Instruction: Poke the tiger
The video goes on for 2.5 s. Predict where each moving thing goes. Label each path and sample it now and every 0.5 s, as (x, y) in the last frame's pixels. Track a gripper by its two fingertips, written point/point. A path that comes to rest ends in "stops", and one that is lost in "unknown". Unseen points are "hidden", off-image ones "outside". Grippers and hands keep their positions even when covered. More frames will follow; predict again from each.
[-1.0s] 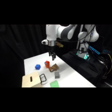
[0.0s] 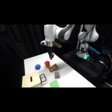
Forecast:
robot gripper: (51, 59)/(51, 59) (52, 62)/(53, 63) (54, 66)/(54, 66) (55, 68)/(55, 68) (54, 68)/(55, 69) (54, 64)/(54, 64)

